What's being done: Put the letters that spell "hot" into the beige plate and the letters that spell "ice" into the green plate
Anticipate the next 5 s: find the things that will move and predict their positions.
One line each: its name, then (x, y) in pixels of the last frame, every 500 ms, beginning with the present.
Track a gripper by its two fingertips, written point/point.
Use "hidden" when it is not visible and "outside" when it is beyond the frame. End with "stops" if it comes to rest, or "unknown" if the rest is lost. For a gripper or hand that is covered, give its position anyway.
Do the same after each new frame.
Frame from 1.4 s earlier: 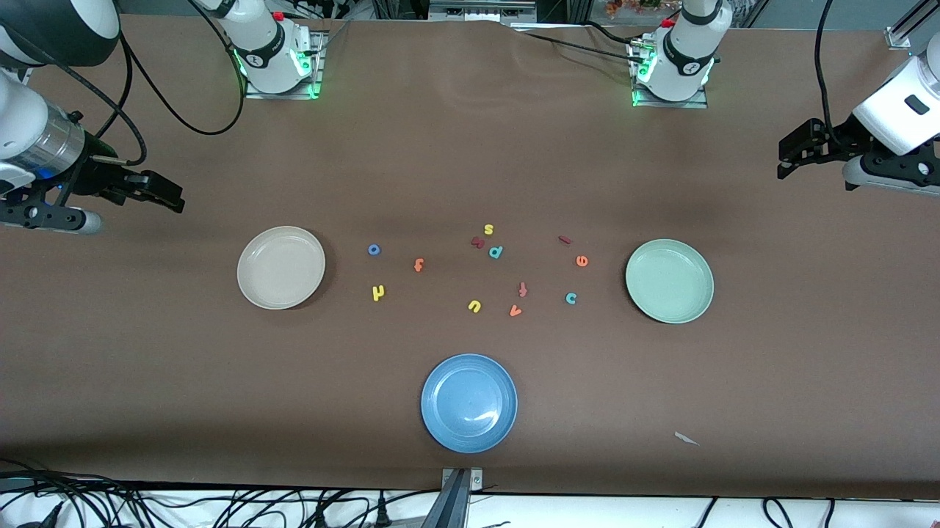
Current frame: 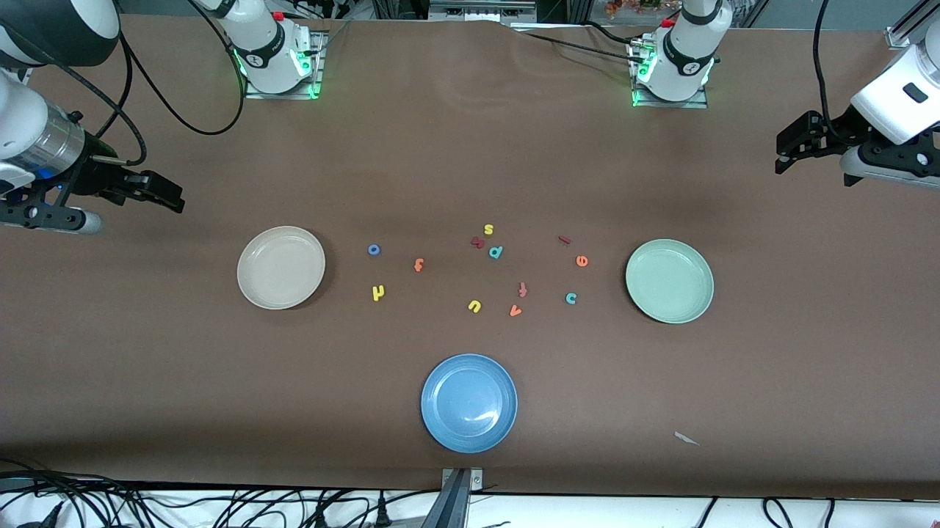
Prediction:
robot's left gripper: (778, 168)/(841, 180) (775, 176)/(836, 187) (785, 178)/(846, 187) (790, 179)/(851, 187) (791, 183)/(852, 191) (788, 188)/(848, 197) (788, 190)/(848, 199) (790, 194)/(850, 202) (790, 197)/(850, 205) (784, 200)/(843, 208) (755, 215)/(812, 225)
robot's right gripper: (127, 201)/(180, 208) (127, 201)/(180, 208) (127, 201)/(179, 208) (127, 201)/(179, 208) (124, 202)/(176, 209) (122, 204)/(175, 212) (125, 213)/(177, 220) (127, 219)/(179, 227) stops

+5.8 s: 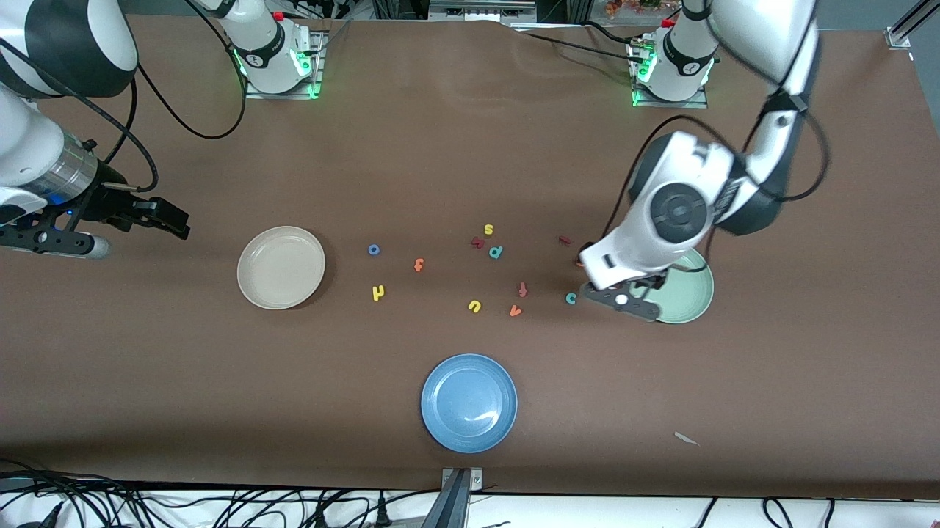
teal letter c: (570, 298) hidden hidden hidden hidden hidden hidden hidden hidden hidden (662, 285)
robot's left gripper: (590, 267)/(634, 282) (567, 296)/(597, 307) (557, 296)/(580, 305) (558, 294)/(580, 302) (563, 296)/(572, 300) (601, 302)/(611, 305) (654, 286)/(665, 289) (664, 273)/(674, 276) (655, 283)/(671, 288) (624, 273)/(663, 288) (592, 263)/(631, 275)
robot's right gripper: (133, 228)/(185, 234) (152, 237)/(203, 243) (204, 240)/(250, 247) (275, 241)/(316, 251) (318, 240)/(355, 250) (350, 238)/(385, 247) (356, 240)/(390, 249) (361, 244)/(387, 250) (366, 247)/(384, 252) stops

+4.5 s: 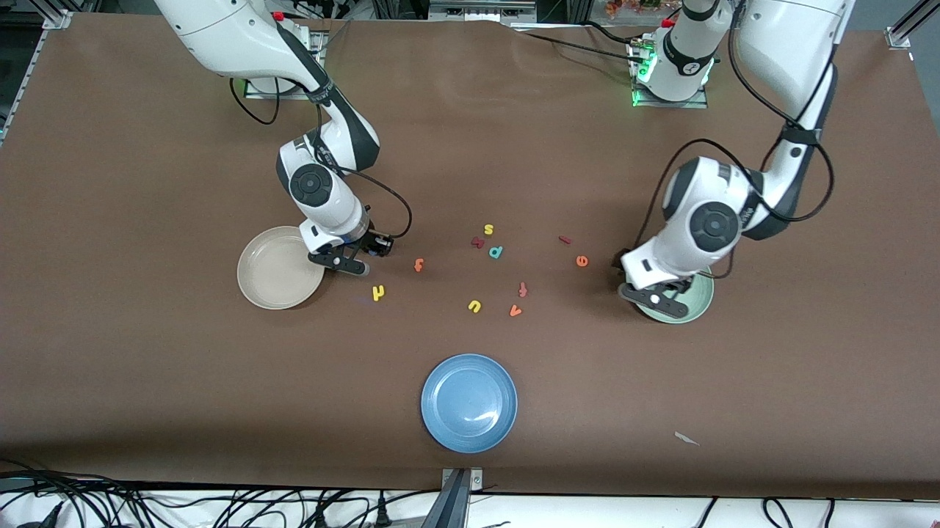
blue letter o: (373, 249) (373, 249) hidden hidden hidden (294, 277) stops
robot's left gripper: (620, 271)/(659, 286) (592, 262)/(630, 274) (576, 256)/(614, 267) (578, 257)/(606, 264) (568, 256)/(592, 261) (576, 259)/(587, 261) (592, 263)/(604, 266) (651, 268)/(662, 271) (645, 262)/(657, 266) (624, 255)/(663, 265) (584, 243)/(623, 239)
robot's right gripper: (367, 249)/(382, 253) (368, 250)/(379, 253) (366, 254)/(377, 256) (315, 266)/(327, 267) (284, 270)/(296, 270) (282, 273)/(313, 274) (319, 273)/(358, 279) (349, 287)/(387, 291) (361, 293)/(397, 296) (371, 297)/(388, 298) (373, 297)/(385, 298)

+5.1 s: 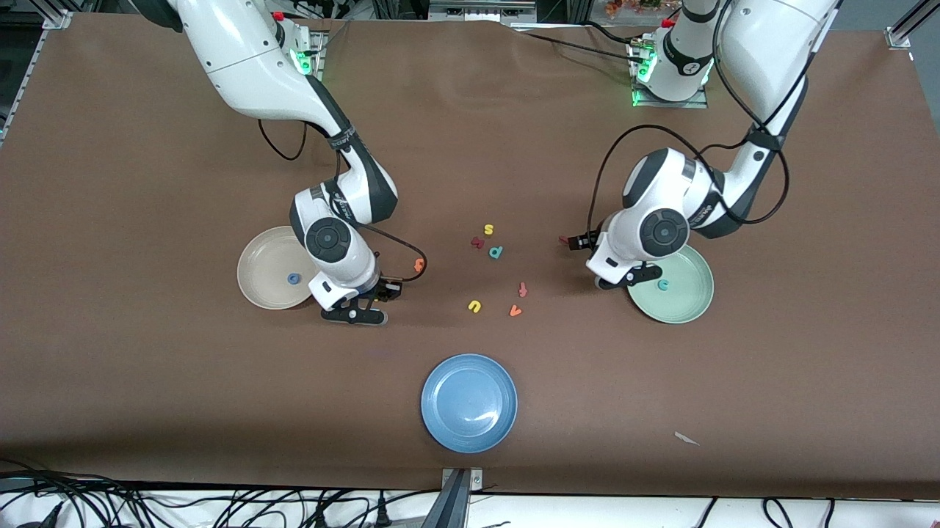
dark red letter i: (564, 239) hidden hidden hidden hidden hidden hidden hidden hidden (686, 276) (686, 276)
robot's left gripper: (578, 241)/(615, 233) (554, 242)/(581, 227) (558, 239)/(573, 229) (561, 236)/(565, 233) (563, 241)/(566, 239) (597, 256)/(601, 254) (647, 265)/(650, 264) (664, 265)/(668, 265) (682, 269)/(686, 269) (681, 280)/(702, 278) (671, 289)/(712, 289)
robot's right gripper: (373, 297)/(384, 298) (369, 294)/(379, 295) (334, 286)/(345, 287) (304, 275)/(315, 275) (294, 270)/(326, 270) (332, 260)/(369, 267) (376, 256)/(411, 266) (396, 259)/(431, 270) (409, 265)/(427, 270) stops

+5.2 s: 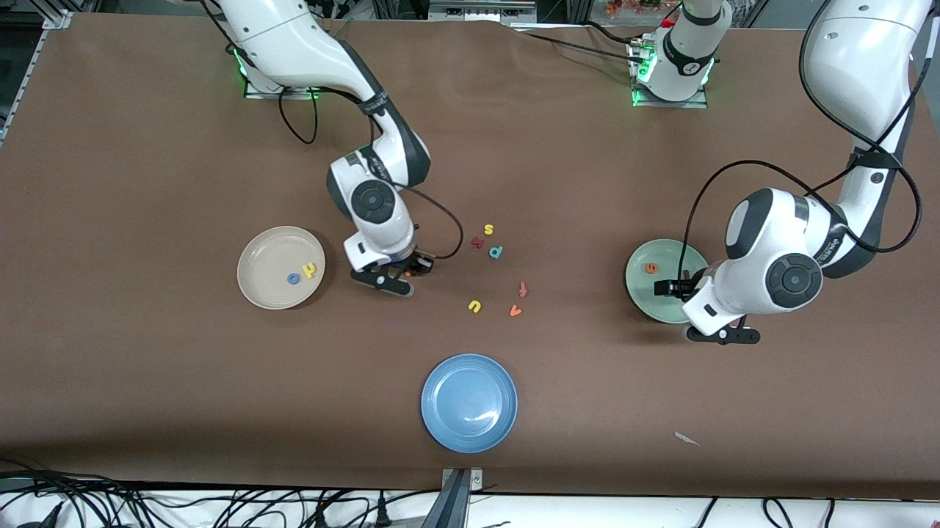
orange letter t: (407, 271) hidden (280, 263) stops
robot's left gripper: (662, 290)/(704, 292) (677, 289)/(723, 293) (685, 269)/(737, 278) (726, 242)/(786, 256) (774, 191)/(836, 203) (786, 182)/(847, 194) (774, 173)/(835, 185) (777, 168)/(838, 180) (778, 165)/(841, 178) (763, 161)/(824, 176) (760, 159)/(821, 175)
robot's right gripper: (406, 269)/(413, 271) (340, 274)/(348, 275) (294, 259)/(302, 259) (275, 257)/(297, 257) (264, 251)/(307, 253) (250, 251)/(296, 254) (206, 242)/(251, 246) (131, 184)/(182, 187) (103, 164)/(156, 163) (98, 176)/(152, 174) (101, 181)/(155, 179)

